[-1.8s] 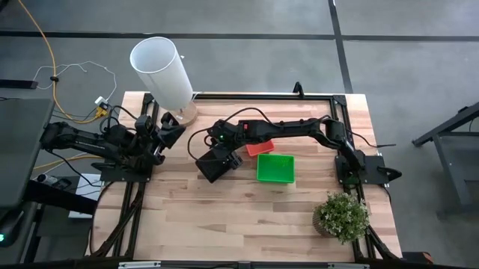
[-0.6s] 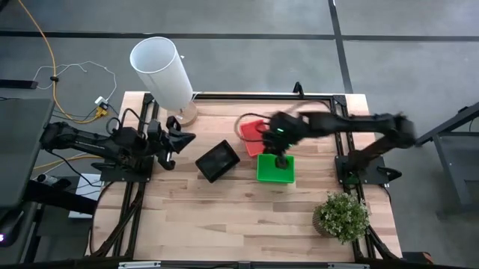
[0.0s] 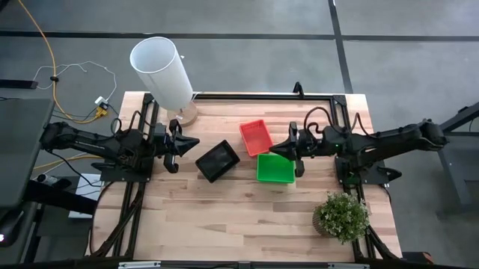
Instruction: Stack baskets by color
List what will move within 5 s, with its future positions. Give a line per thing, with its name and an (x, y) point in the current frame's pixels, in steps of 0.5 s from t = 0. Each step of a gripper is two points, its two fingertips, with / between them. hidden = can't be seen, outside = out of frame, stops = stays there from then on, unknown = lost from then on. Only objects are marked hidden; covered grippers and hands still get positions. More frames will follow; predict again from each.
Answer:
black basket: (217, 161) (217, 161) (218, 162) (218, 162) (218, 162) (219, 164) (222, 168) stops
robot's left gripper: (199, 141)/(199, 141) (203, 139)/(203, 139) (220, 141)/(220, 141) (211, 143)/(211, 143) (199, 150)/(199, 150) (202, 171)/(202, 171) (207, 178)/(207, 178) (206, 150)/(206, 150) stops
robot's right gripper: (269, 149)/(269, 149) (269, 149)/(269, 149) (269, 150)/(269, 150) (269, 149)/(269, 149) (269, 149)/(269, 149) (268, 150)/(268, 150) (268, 149)/(268, 149) (287, 153)/(287, 153) (279, 153)/(279, 153) (276, 160)/(276, 160) (276, 143)/(276, 143)

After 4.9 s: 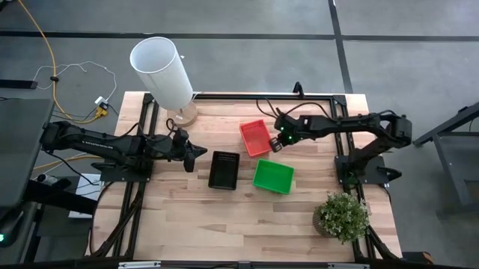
robot's left gripper: (207, 151)/(207, 151) (206, 151)/(206, 151) (206, 151)/(206, 151) (206, 151)/(206, 151) (206, 151)/(206, 151) (206, 151)/(206, 151) (204, 151)/(204, 151) (198, 144)/(198, 144) (198, 142)/(198, 142) (196, 142)/(196, 142) (188, 146)/(188, 146)
robot's right gripper: (279, 141)/(279, 141) (266, 150)/(266, 150) (266, 149)/(266, 149) (279, 203)/(279, 203) (281, 201)/(281, 201) (286, 194)/(286, 194) (272, 186)/(272, 186) (279, 145)/(279, 145) (280, 146)/(280, 146) stops

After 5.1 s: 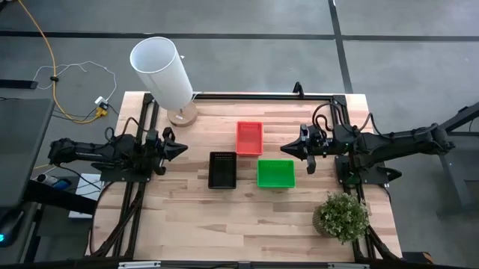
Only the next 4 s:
robot's right gripper: (281, 148)/(281, 148) (280, 147)/(280, 147) (280, 148)/(280, 148) (297, 150)/(297, 150) (303, 153)/(303, 153) (298, 157)/(298, 157) stops

